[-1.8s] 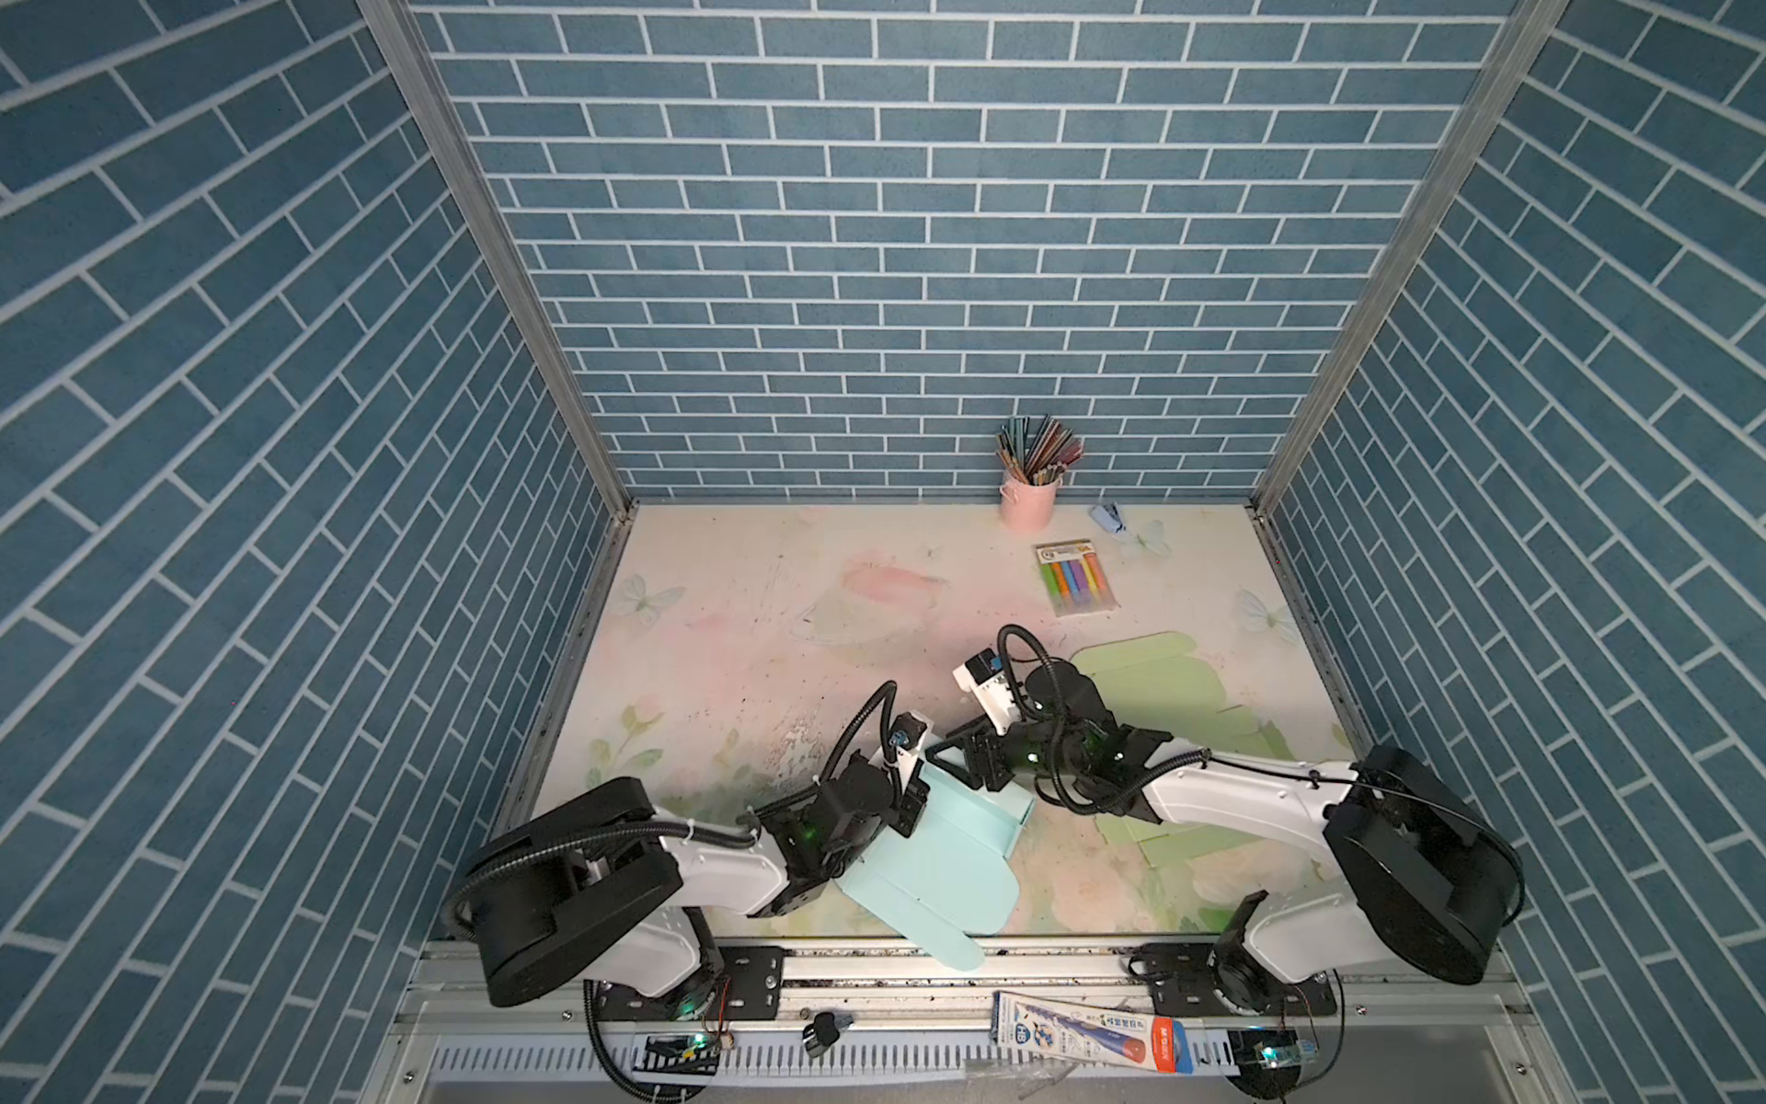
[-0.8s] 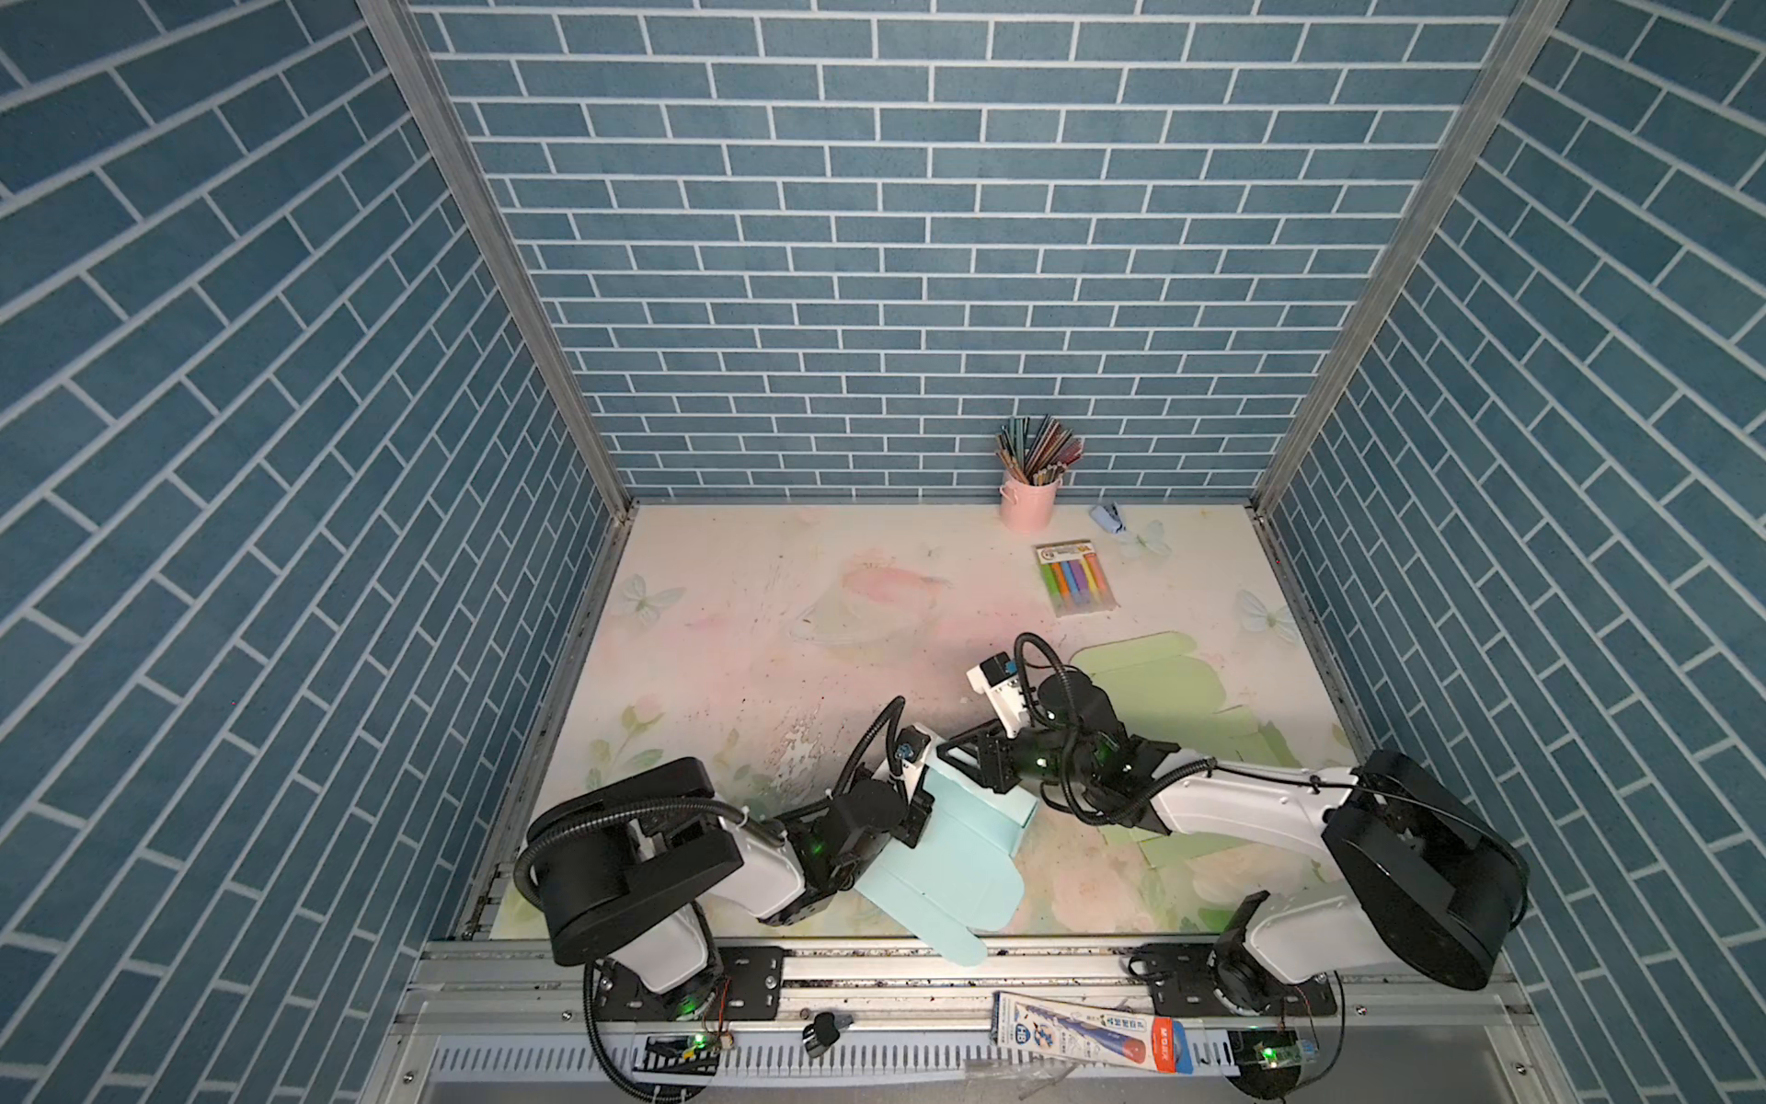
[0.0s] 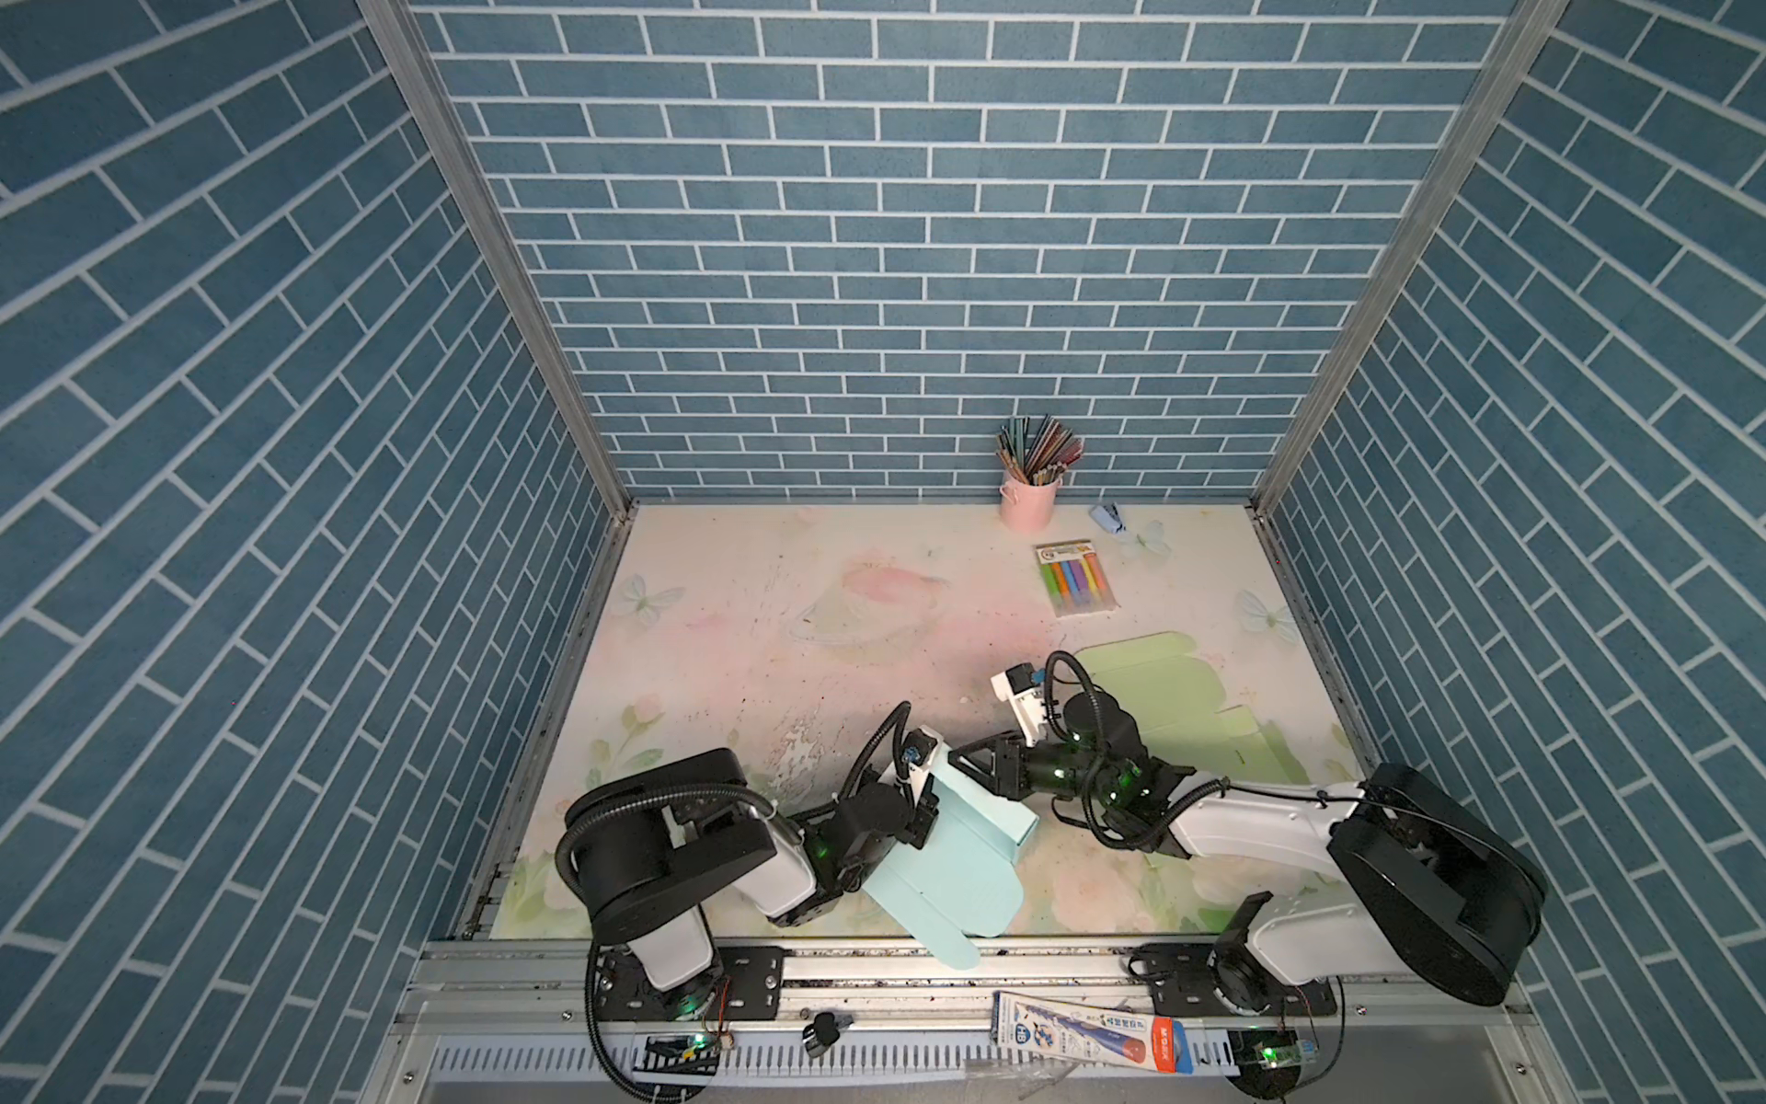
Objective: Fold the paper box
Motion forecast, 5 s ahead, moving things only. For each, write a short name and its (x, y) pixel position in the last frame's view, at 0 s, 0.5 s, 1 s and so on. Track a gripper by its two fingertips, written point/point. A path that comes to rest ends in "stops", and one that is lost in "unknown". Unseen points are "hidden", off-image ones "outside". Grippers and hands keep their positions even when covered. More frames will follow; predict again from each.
robot's left gripper: (928, 760)/(936, 765) (925, 766)/(928, 769) (922, 767)/(928, 771) (922, 762)/(932, 769) (926, 759)/(930, 761) (911, 765)/(922, 773) (908, 773)/(922, 783) (881, 774)/(902, 784) (859, 775)/(881, 783) (838, 747)/(866, 753) (826, 742)/(863, 744)
robot's right gripper: (949, 758)/(958, 755) (947, 765)/(956, 762) (950, 764)/(958, 761) (953, 763)/(961, 761) (953, 763)/(961, 760) (958, 765)/(970, 761) (939, 759)/(967, 740) (943, 781)/(979, 751) (937, 786)/(976, 750) (943, 788)/(979, 754) (974, 755)/(1001, 737)

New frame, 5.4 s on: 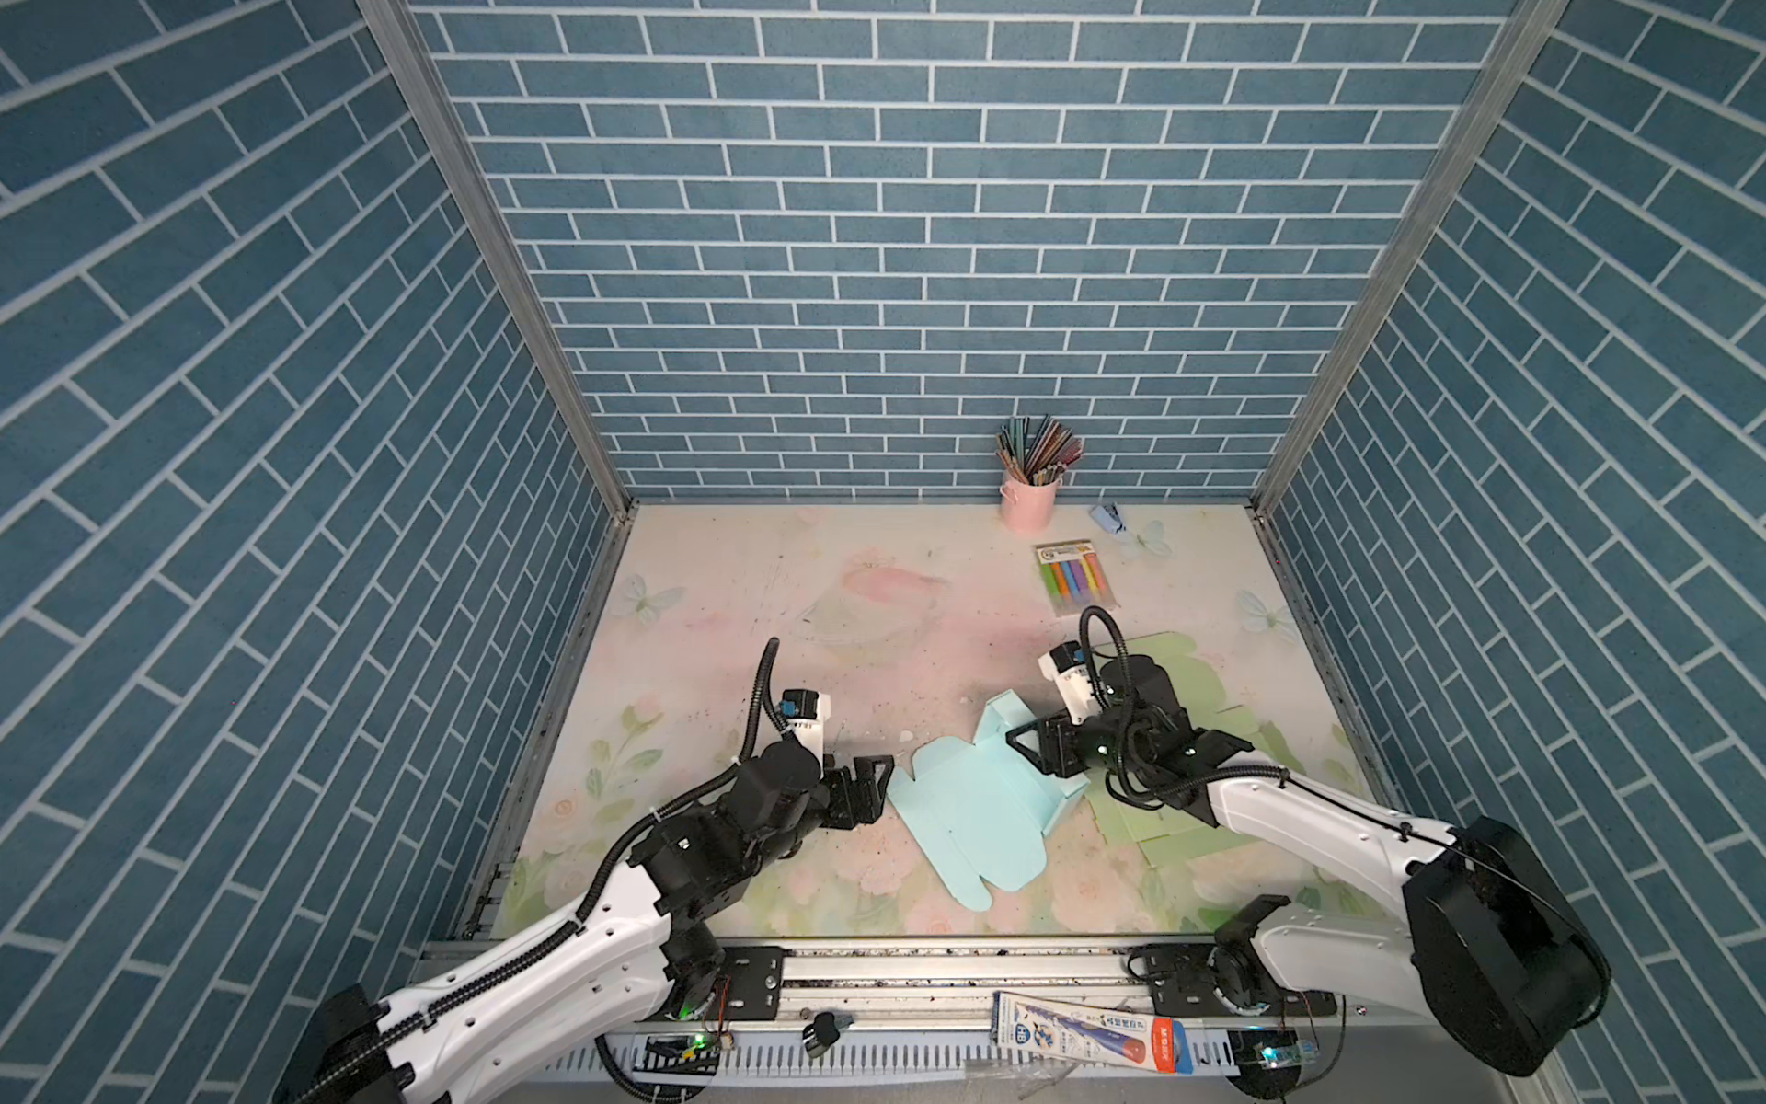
light blue paper box: (988, 798) (994, 793) (996, 794) (986, 767) (955, 712) (955, 760) (951, 780) (937, 784) (921, 749) (914, 732) (926, 734)
robot's left gripper: (836, 760)/(891, 762) (878, 800)/(924, 795) (924, 798)/(938, 796) (922, 770)/(923, 770) (926, 693)/(928, 694) (935, 716)/(936, 717) (934, 726)/(935, 728) (913, 709)/(926, 723) (837, 721)/(890, 739) (817, 714)/(866, 717) (831, 716)/(876, 722)
robot's right gripper: (1008, 737)/(1032, 730) (1025, 729)/(1044, 726) (1025, 736)/(1044, 733) (1023, 739)/(1056, 724) (1037, 709)/(1069, 673) (988, 704)/(997, 644) (961, 724)/(962, 679) (955, 707)/(955, 705) (965, 706)/(965, 704) stops

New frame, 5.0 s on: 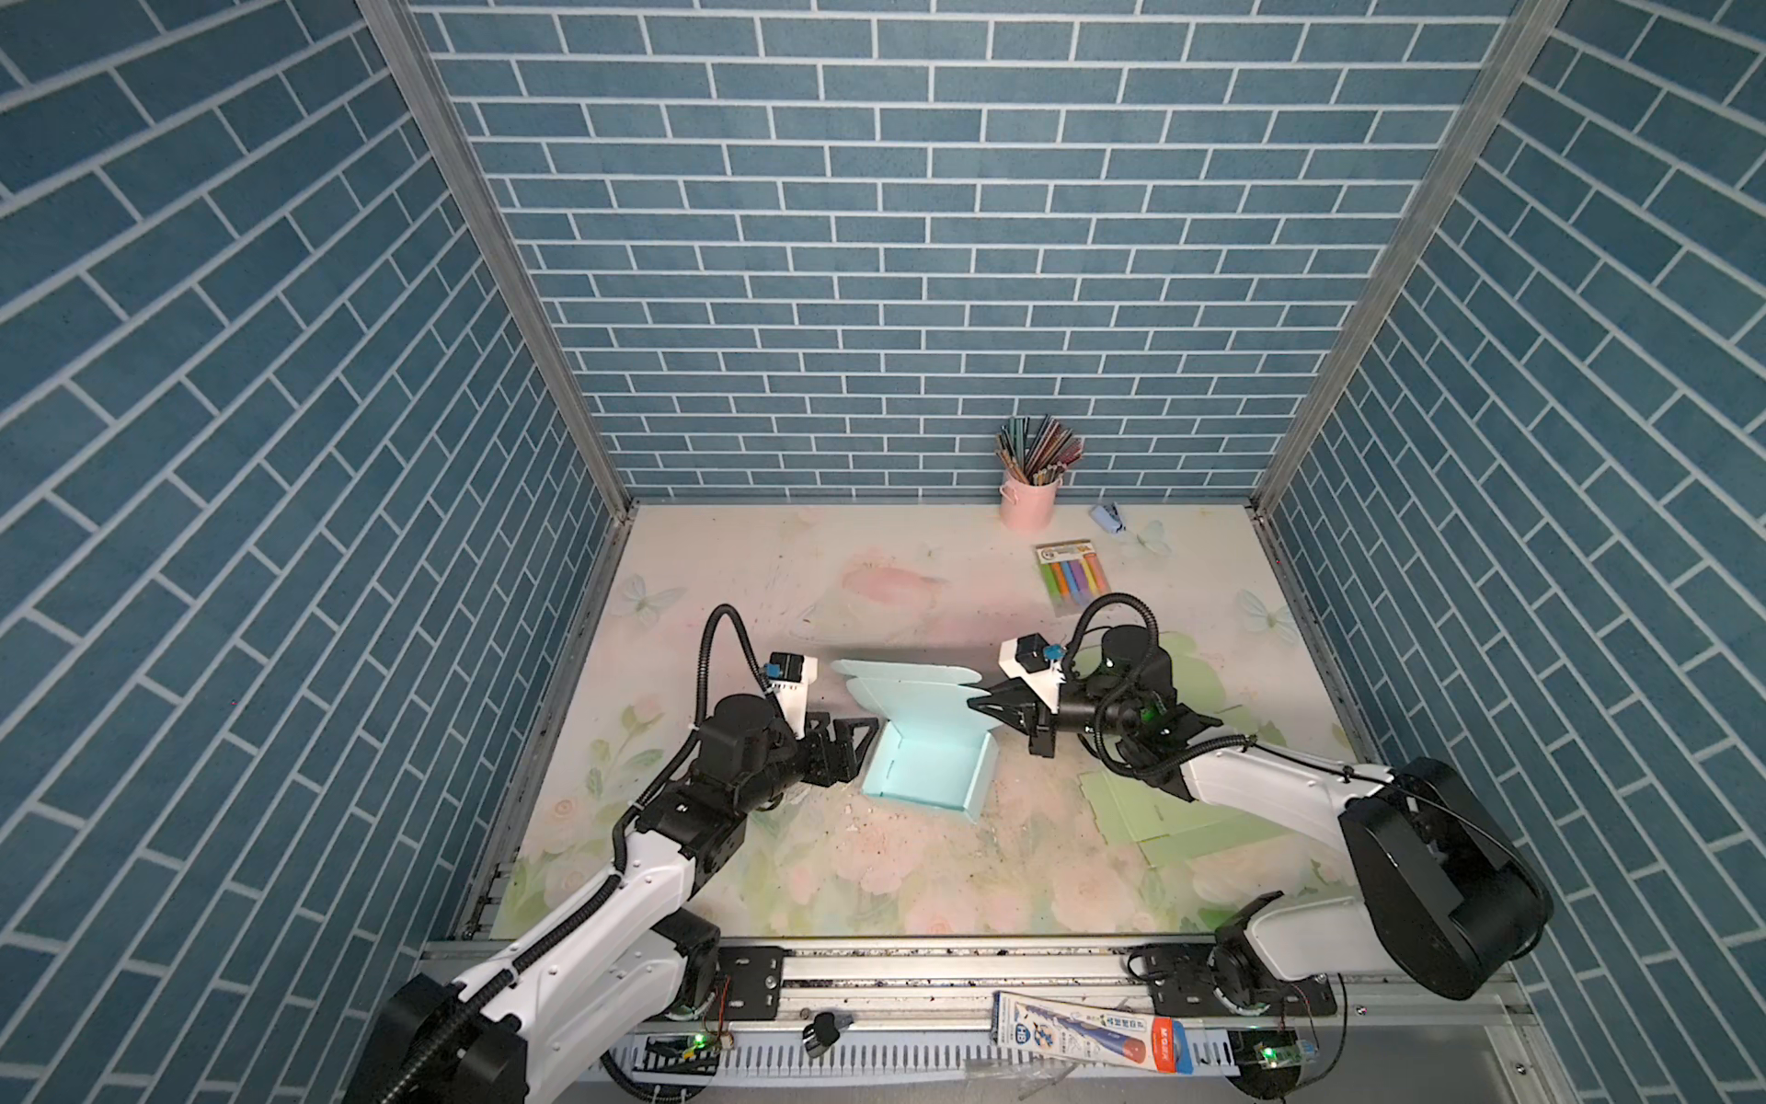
light blue paper box: (927, 734) (927, 736) (927, 737) (930, 738) (938, 740) (943, 740) (950, 735) (952, 730) (956, 721) stops
robot's left gripper: (831, 717)/(876, 723) (832, 707)/(879, 721) (838, 701)/(881, 718) (854, 691)/(888, 709) (858, 697)/(893, 719) (865, 707)/(895, 727) (875, 715)/(883, 721) (881, 733)/(887, 737) (886, 722)/(887, 722) (898, 729)/(899, 730) (905, 733)/(906, 734)
robot's right gripper: (969, 701)/(969, 699) (972, 701)/(972, 699) (974, 698)/(975, 697) (975, 696)/(976, 695) (979, 692)/(980, 690) (984, 687)/(984, 686) (989, 680)/(989, 678) (992, 675)/(993, 673) (992, 672)/(1000, 658) stops

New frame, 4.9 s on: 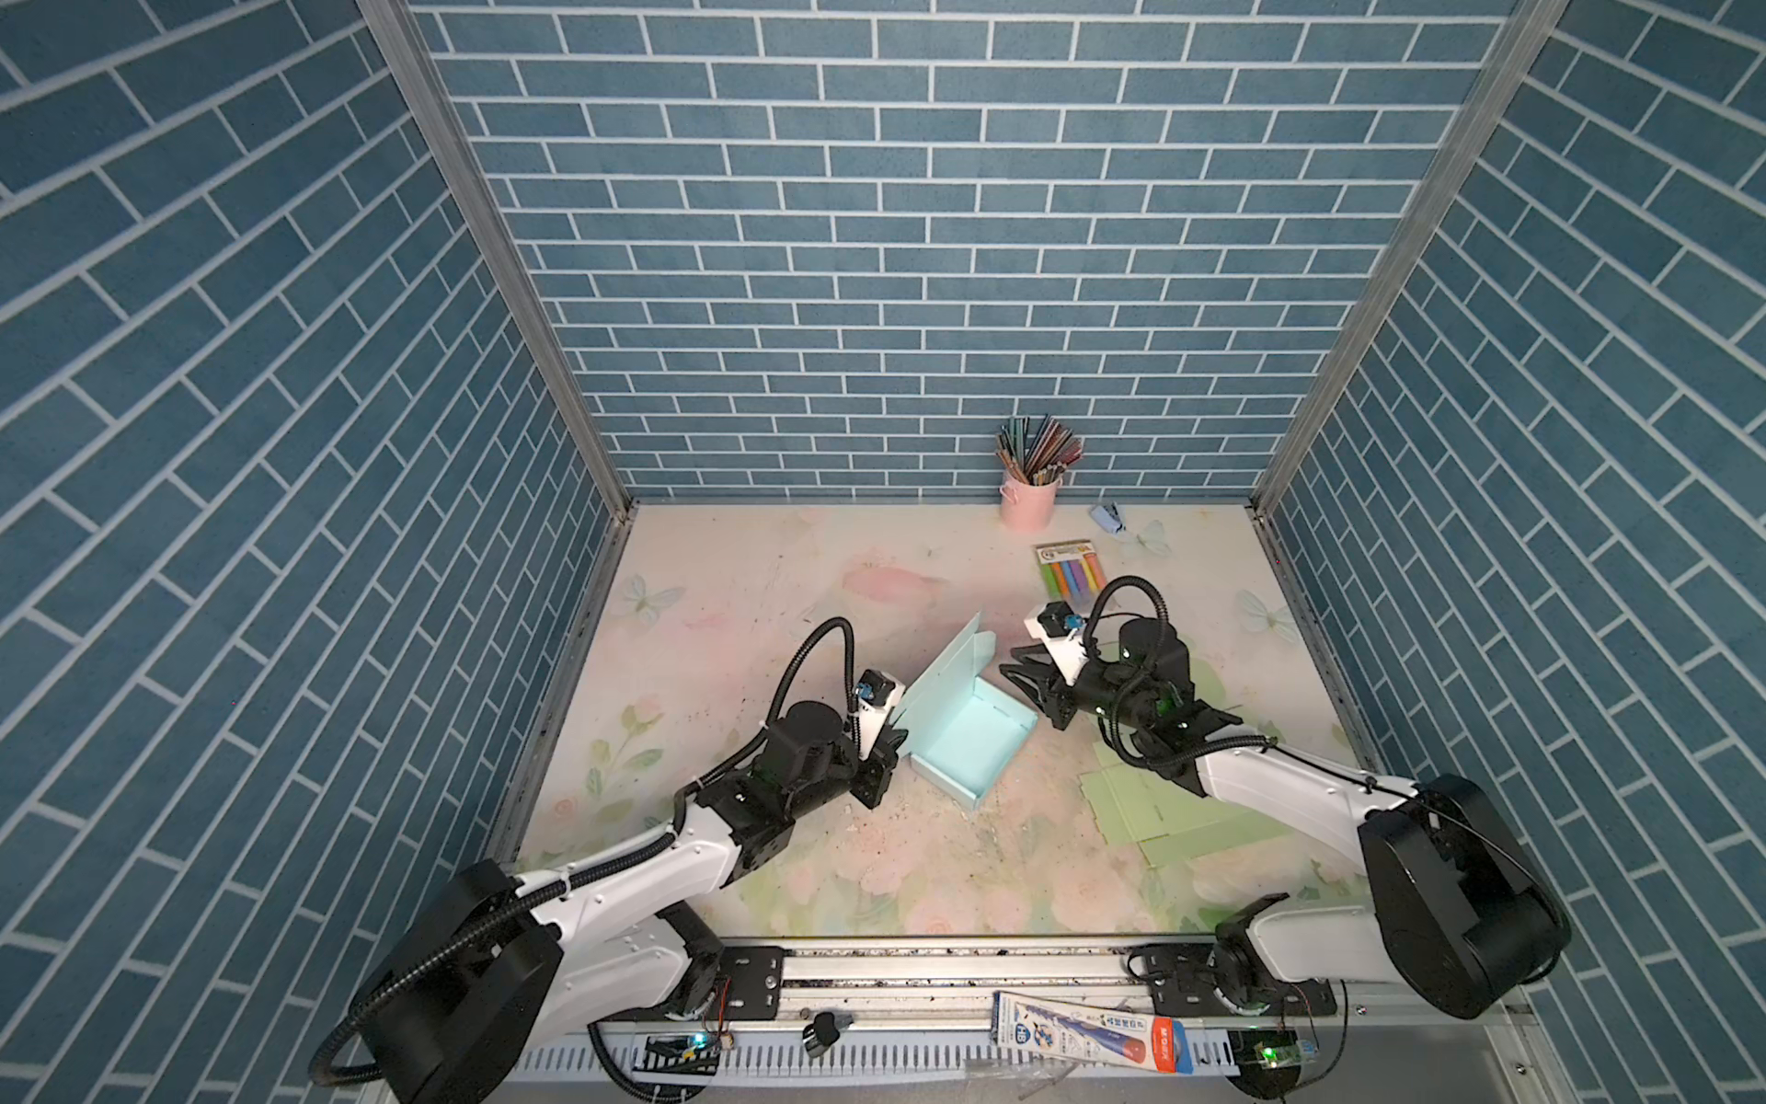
light blue paper box: (966, 718) (970, 720) (971, 720) (971, 720) (969, 718) (966, 718) (961, 716) (958, 714) (956, 709) (946, 695) (930, 677)
robot's left gripper: (905, 733)/(906, 735) (910, 735)/(911, 736) (915, 734)/(916, 735) (915, 734)/(916, 735) (913, 734)/(915, 735) (909, 733)/(911, 734) (902, 731)/(903, 732) (901, 732)/(902, 733) (902, 731)/(903, 732) (885, 701)/(887, 701) (866, 667)/(868, 667)
robot's right gripper: (1001, 667)/(1011, 654) (996, 672)/(1018, 648) (985, 659)/(1003, 633) (988, 658)/(1003, 635) (990, 654)/(998, 640) (989, 653)/(993, 647) (979, 657)/(984, 648) (968, 653)/(975, 641) (972, 652)/(976, 646) (967, 640)/(972, 635) (956, 642)/(962, 637)

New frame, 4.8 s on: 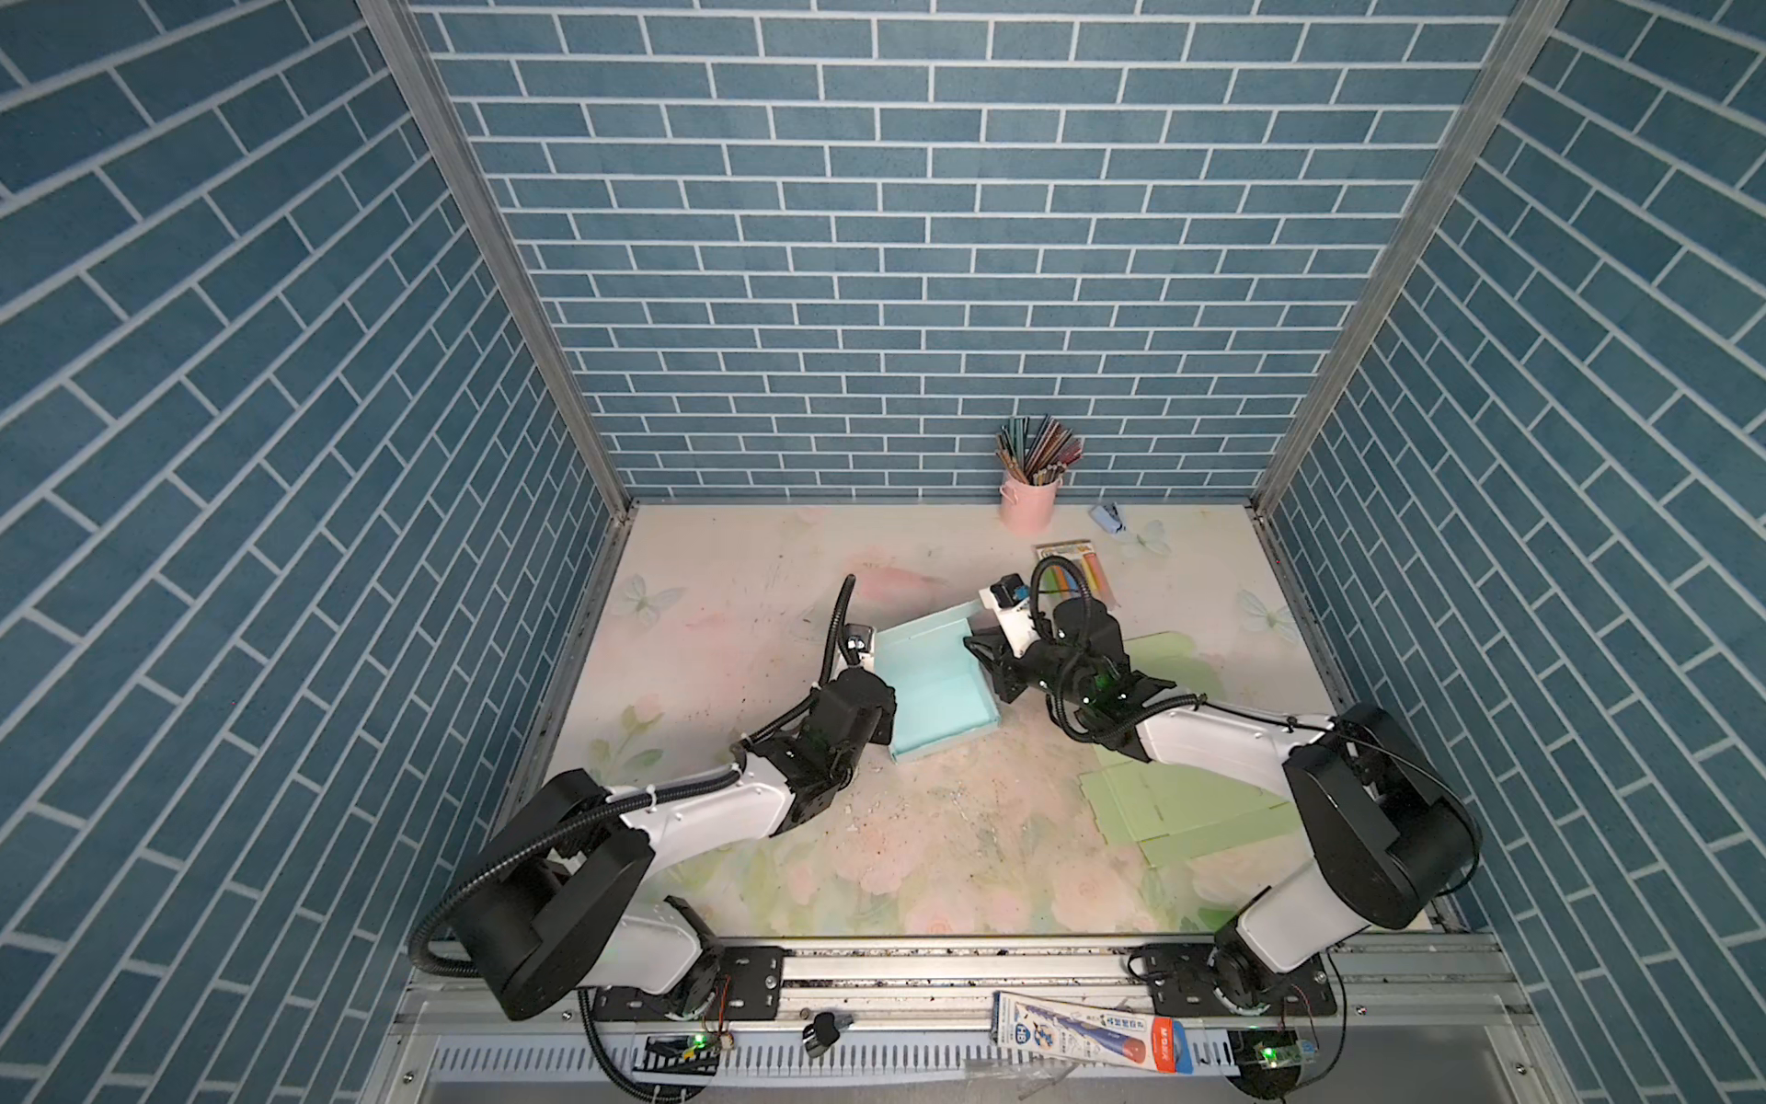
light blue paper box: (933, 682) (927, 671) (919, 684) (910, 699) (931, 708) (963, 712) (971, 720) (979, 726) (979, 730) stops
robot's left gripper: (871, 676)/(872, 677) (866, 663)/(868, 663) (861, 667)/(864, 667) (851, 699)/(855, 699) (893, 700)/(895, 701) (911, 708)/(912, 709) (920, 710)/(922, 711) (918, 715)/(935, 724) (897, 761)/(949, 791) (880, 684)/(936, 701) (906, 676)/(957, 692)
robot's right gripper: (962, 643)/(967, 638) (954, 637)/(960, 632) (950, 660)/(956, 655) (935, 684)/(941, 679) (945, 773)/(952, 765) (965, 760)/(975, 746) (988, 698)/(1003, 683) (982, 728)/(995, 721) (982, 733)/(995, 726) (977, 750)/(990, 741) (1001, 744)/(1018, 734)

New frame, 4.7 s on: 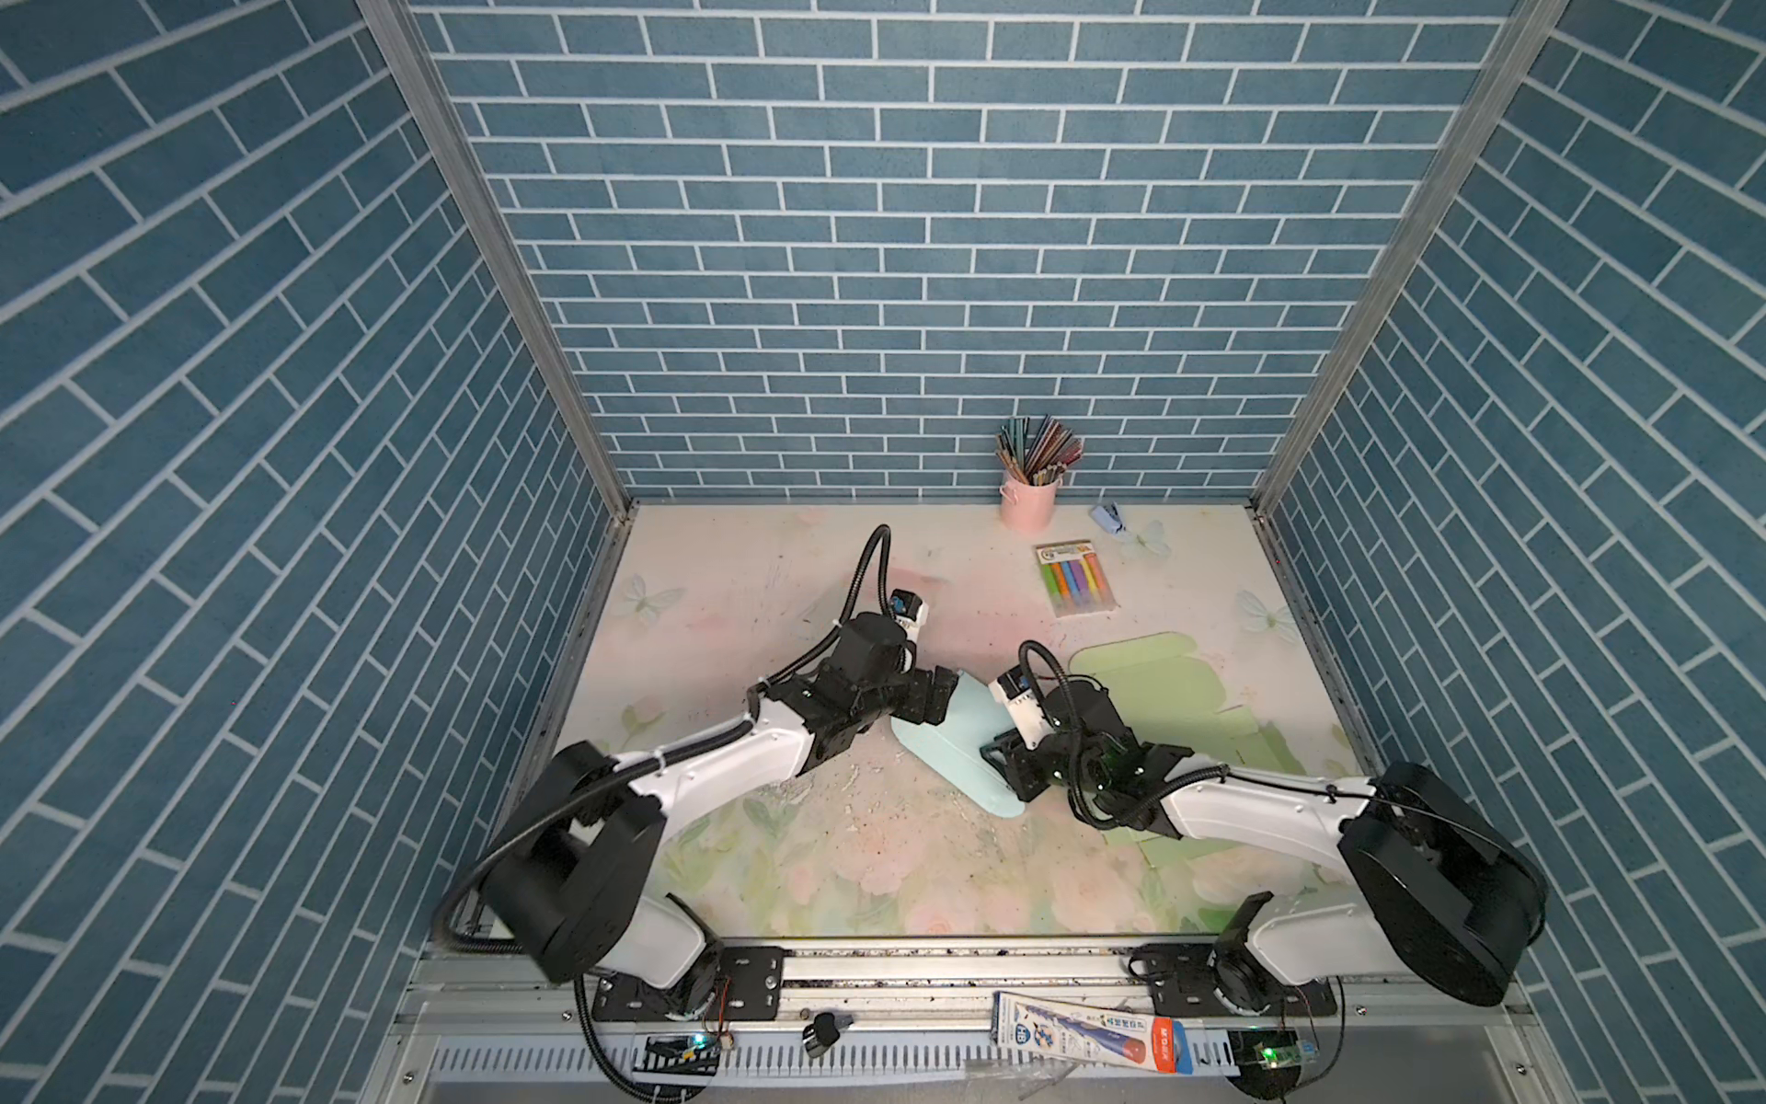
robot's left gripper: (901, 661)/(954, 678) (906, 685)/(951, 700) (907, 699)/(934, 709) (899, 723)/(924, 732) (892, 722)/(917, 730) (906, 737)/(938, 750) (903, 748)/(943, 764) (905, 754)/(949, 770) (914, 762)/(956, 779) stops
robot's right gripper: (982, 753)/(996, 743) (1028, 761)/(1047, 757) (1026, 764)/(1042, 764) (1008, 724)/(1022, 723) (1020, 711)/(1037, 707) (1021, 762)/(1042, 753) (1008, 771)/(1030, 762) (999, 773)/(1028, 762) stops

